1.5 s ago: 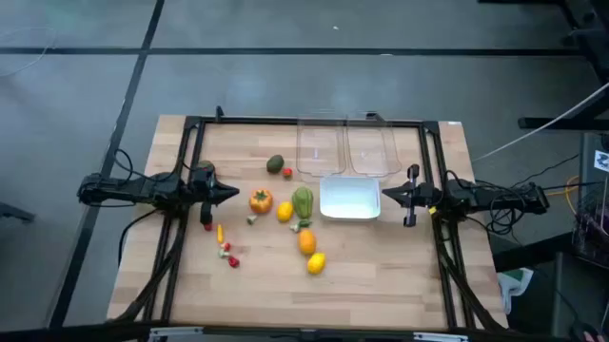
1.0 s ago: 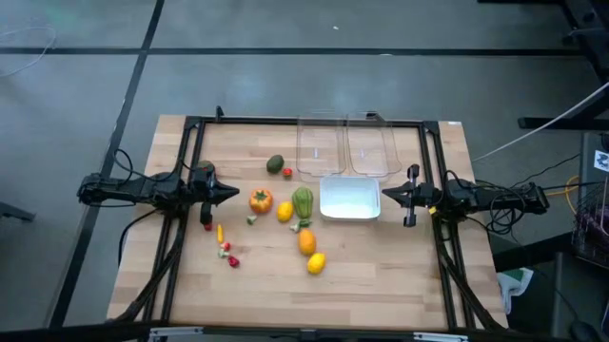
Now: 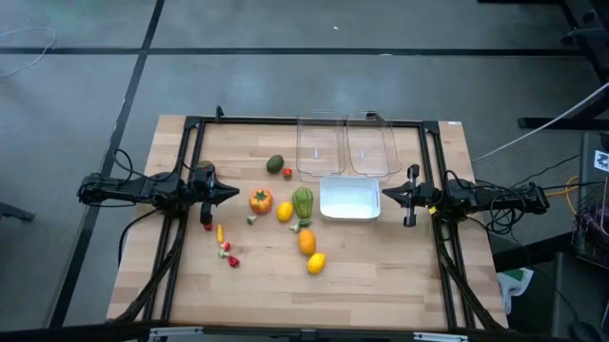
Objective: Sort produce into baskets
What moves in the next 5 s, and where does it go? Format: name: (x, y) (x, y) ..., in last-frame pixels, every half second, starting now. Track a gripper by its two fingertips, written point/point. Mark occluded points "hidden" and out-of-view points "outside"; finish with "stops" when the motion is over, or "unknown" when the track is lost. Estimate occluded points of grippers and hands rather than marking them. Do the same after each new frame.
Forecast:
robot's right gripper: (382, 192)/(382, 191) (382, 192)/(382, 191) (382, 191)/(382, 191) (384, 191)/(384, 180) (392, 190)/(389, 173) (373, 202)/(371, 178) (340, 240)/(329, 217) (334, 261)/(318, 243) (329, 266)/(312, 250) (328, 272)/(310, 257) (327, 273)/(309, 259)

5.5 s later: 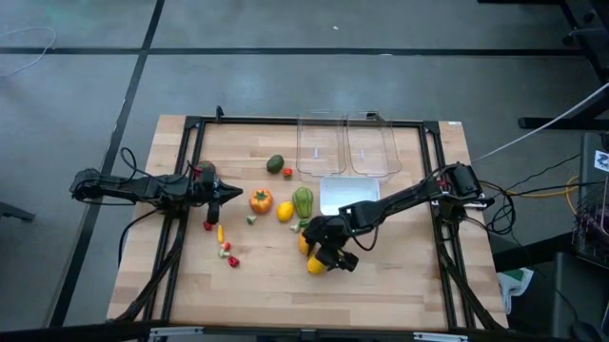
robot's left gripper: (243, 192)/(243, 193) (243, 190)/(243, 190) (243, 189)/(243, 190) (243, 189)/(243, 190) (243, 187)/(243, 188) (243, 185)/(243, 185) (257, 197)/(257, 197) (282, 228)/(282, 228) (290, 252)/(290, 252) stops
robot's right gripper: (325, 270)/(307, 255) (326, 269)/(309, 255) (324, 268)/(310, 259) (324, 269)/(311, 261) (322, 267)/(309, 257) (322, 267)/(309, 257) (320, 265)/(308, 255) (317, 264)/(306, 254) (317, 264)/(305, 253) (313, 260)/(305, 246) (306, 263)/(303, 247)

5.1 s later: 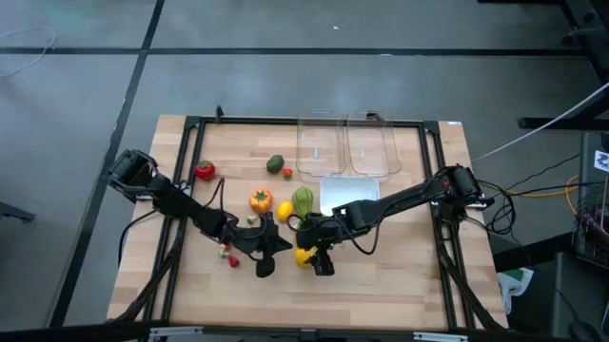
robot's left gripper: (292, 246)/(292, 247) (292, 247)/(292, 247) (293, 244)/(293, 245) (293, 244)/(293, 245) (293, 244)/(293, 245) (293, 244)/(293, 245) (293, 244)/(293, 245) (288, 240)/(288, 240) (279, 233)/(279, 234) stops
robot's right gripper: (304, 263)/(302, 246) (301, 245)/(300, 229) (306, 238)/(304, 221) (306, 240)/(305, 224) (307, 242)/(305, 227) (308, 242)/(306, 227) (308, 241)/(306, 229) (301, 240)/(299, 228) (300, 236)/(298, 223) (314, 226)/(311, 213) (329, 211)/(327, 198)

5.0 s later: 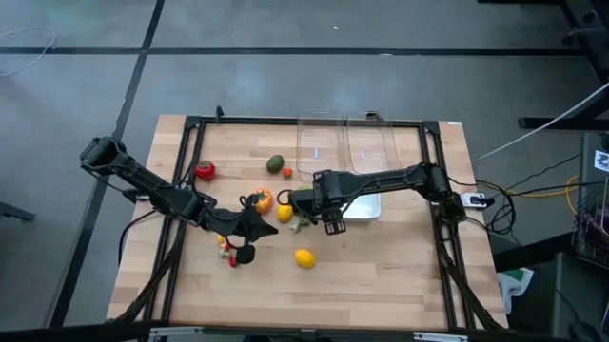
robot's left gripper: (278, 232)/(278, 233) (278, 232)/(278, 233) (278, 232)/(278, 233) (278, 232)/(278, 233) (278, 229)/(278, 236) (282, 205)/(284, 221) (274, 181)/(280, 194) (272, 180)/(277, 194) (273, 190)/(277, 204) (272, 184)/(276, 199) (272, 184)/(276, 199)
robot's right gripper: (329, 211)/(327, 198) (335, 201)/(333, 189) (334, 201)/(333, 189) (334, 202)/(333, 187) (334, 203)/(333, 186) (335, 204)/(333, 186) (335, 204)/(333, 186) (332, 202)/(331, 184) (329, 198)/(329, 180) (325, 199)/(325, 180) (316, 205)/(316, 186)

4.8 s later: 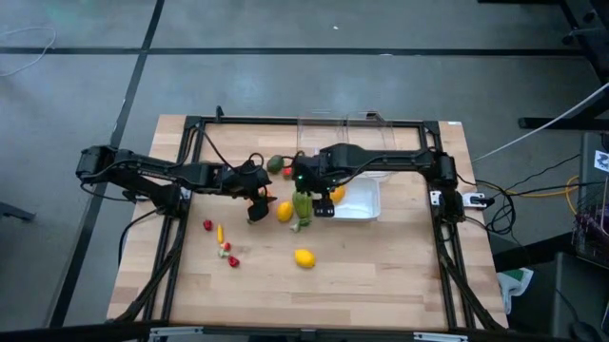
robot's right gripper: (316, 204)/(316, 185) (317, 229)/(317, 209) (314, 258)/(317, 237) (305, 260)/(313, 242) (306, 261)/(314, 244) (303, 259)/(311, 242) (303, 264)/(311, 247) (304, 262)/(310, 246) (306, 260)/(309, 249) (311, 256)/(314, 245) (337, 214)/(340, 202)

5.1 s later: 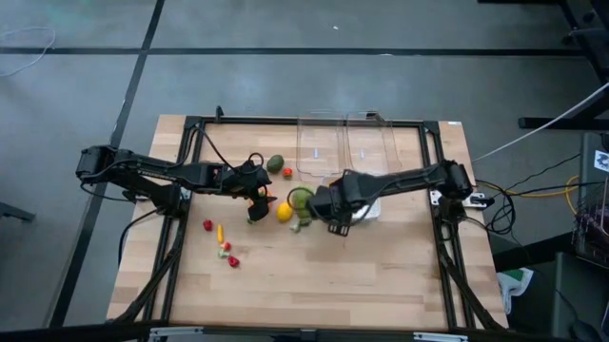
robot's left gripper: (272, 185)/(276, 199) (272, 185)/(276, 199) (272, 185)/(276, 199) (272, 185)/(276, 199) (273, 184)/(276, 200) (273, 183)/(275, 199) (266, 182)/(268, 198) (263, 179)/(265, 196) (251, 182)/(256, 200) stops
robot's right gripper: (341, 209)/(345, 197) (340, 210)/(342, 199) (334, 214)/(335, 203) (334, 215)/(335, 202) (334, 217)/(335, 200) (314, 212)/(316, 193) (270, 204)/(274, 185) stops

